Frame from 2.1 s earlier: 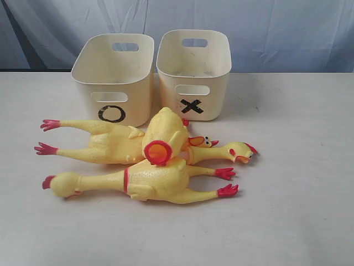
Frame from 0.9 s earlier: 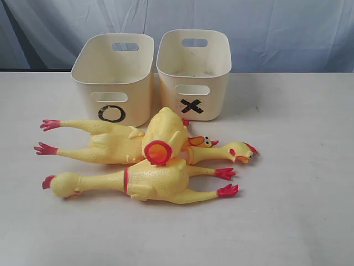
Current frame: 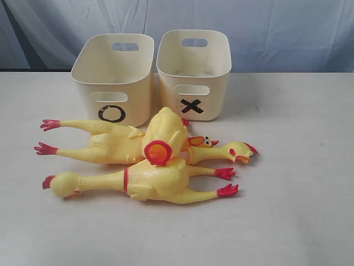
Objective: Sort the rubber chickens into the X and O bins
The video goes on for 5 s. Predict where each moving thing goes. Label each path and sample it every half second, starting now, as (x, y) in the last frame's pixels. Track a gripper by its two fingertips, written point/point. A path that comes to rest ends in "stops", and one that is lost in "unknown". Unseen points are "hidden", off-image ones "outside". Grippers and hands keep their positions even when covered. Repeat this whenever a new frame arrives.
robot's right gripper: outside outside outside outside outside outside outside outside (337, 160)/(338, 160) (312, 177)/(313, 177) (295, 192)/(296, 191)

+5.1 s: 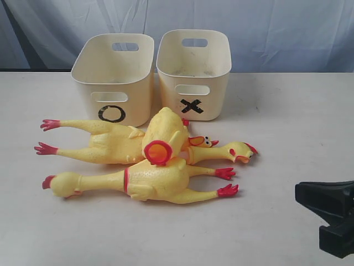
robot's right gripper: (292, 194)/(293, 194) (281, 206)/(282, 206) (278, 209)/(279, 208) (296, 174)/(297, 173) (299, 191)/(299, 190) (297, 168)/(298, 168) (299, 171)/(300, 170) (276, 137)/(277, 137) (216, 135)/(217, 134) (158, 167)/(180, 136) (146, 148)/(172, 123)

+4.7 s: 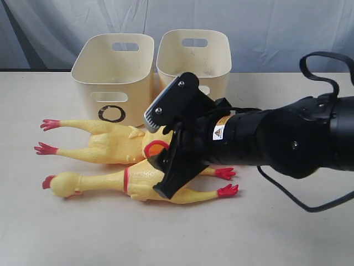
headless rubber chicken body: (165, 135) (165, 135) (165, 135) (165, 134) (166, 133) (162, 101) (156, 61) (157, 15) (172, 18) (178, 16) (186, 28)
whole yellow rubber chicken: (122, 143) (122, 143) (122, 143) (122, 143) (123, 142) (123, 139) (123, 135) (123, 132) stops
robot's right gripper: (151, 162)/(174, 132) (147, 148)/(173, 124) (151, 152)/(175, 128) (159, 149)/(174, 135) (163, 150)/(170, 144) (158, 125)/(162, 123) (170, 61)/(174, 60) (207, 2)/(211, 1) (219, 0)/outside (210, 8)/(214, 6) (212, 28)/(215, 27)

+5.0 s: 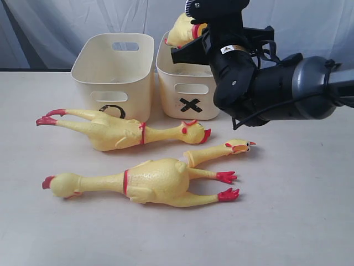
headless rubber chicken body: (187, 30) (188, 34) (199, 72) stops
robot's right gripper: (212, 29)/(215, 28) (210, 30)/(221, 27) (202, 28)/(232, 21) (191, 24)/(222, 17) (162, 55)/(192, 51) (178, 116)/(200, 96) (193, 142)/(215, 123) (189, 146)/(211, 128) (188, 155)/(206, 132) (208, 141)/(234, 135) (209, 152)/(235, 155)

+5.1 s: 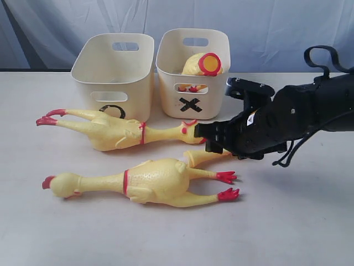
rubber chicken head with white tube: (213, 153) (213, 153) (213, 153) (213, 153) (212, 152) (212, 153) (212, 149) (212, 149) (212, 149) (212, 145) (211, 135)
robot's right gripper: (206, 148)/(232, 153) (202, 144)/(225, 157) (201, 137)/(223, 152) (201, 138)/(222, 153) (201, 143)/(222, 158) (204, 146)/(224, 162) (211, 144)/(222, 154) (213, 144)/(220, 150) (214, 145)/(219, 150) (214, 147)/(219, 152) (213, 131)/(217, 134)

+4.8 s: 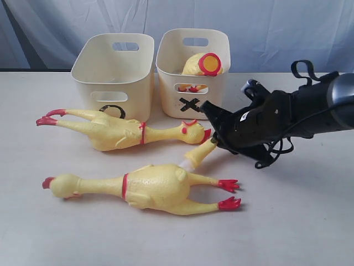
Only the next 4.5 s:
rubber chicken head with white tube: (212, 144) (209, 123) (208, 99) (203, 50) (191, 3) (190, 14) (189, 25) (187, 34) (184, 37) (181, 39)
robot's right gripper: (213, 140)/(217, 143) (214, 120)/(218, 123) (217, 92)/(221, 96) (218, 36)/(222, 41) outside outside (198, 13)/(202, 13) (188, 18)/(200, 18) (179, 21)/(201, 19) (172, 5)/(194, 4)

